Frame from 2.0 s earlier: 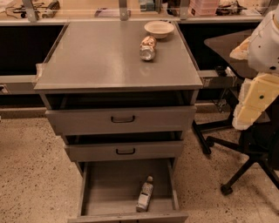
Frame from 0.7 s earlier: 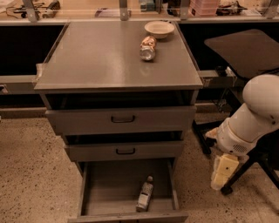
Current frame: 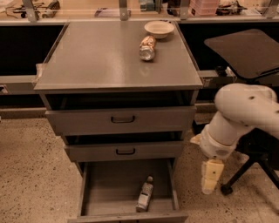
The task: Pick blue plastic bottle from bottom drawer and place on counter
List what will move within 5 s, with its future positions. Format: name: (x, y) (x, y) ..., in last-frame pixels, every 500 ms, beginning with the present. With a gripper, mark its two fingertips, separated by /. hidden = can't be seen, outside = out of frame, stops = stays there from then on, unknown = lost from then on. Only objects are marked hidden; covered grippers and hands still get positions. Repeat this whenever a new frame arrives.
robot gripper: (191, 140)/(207, 192) (178, 151)/(204, 195) (166, 161)/(201, 199) (159, 168)/(201, 199) (162, 165)/(206, 190) (162, 161)/(205, 182) (154, 160)/(195, 178) (141, 173)/(179, 185) (136, 181)/(171, 193) (128, 185)/(161, 196) (124, 192)/(156, 200)

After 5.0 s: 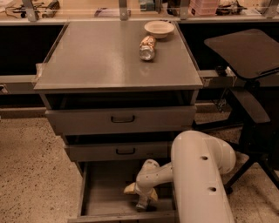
clear plastic bottle with blue-and-white label: (145, 194) (144, 194) (143, 195) (143, 185) (142, 176) (144, 183) (146, 190) (141, 187) (141, 174) (138, 164) (132, 145)
robot gripper: (124, 192)/(156, 200) (129, 194)/(153, 201) (134, 197)/(150, 202) (134, 186)/(147, 189) (134, 175)/(144, 177) (136, 183)/(144, 184) (139, 191)/(145, 191) (134, 193)/(141, 189) (135, 181)/(141, 176) (134, 172)/(140, 166) (129, 156)/(136, 146)

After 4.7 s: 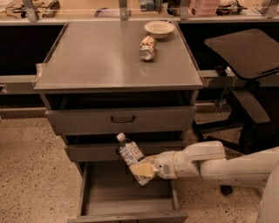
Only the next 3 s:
clear plastic bottle with blue-and-white label: (136, 161) (130, 137) (128, 99) (126, 61) (125, 39) (121, 43) (119, 48)
robot gripper: (131, 169)/(138, 162) (129, 149)/(136, 138) (127, 111)/(135, 100) (124, 72)/(134, 63) (121, 48)/(132, 41) (115, 49)/(126, 44) (112, 52)/(123, 48)

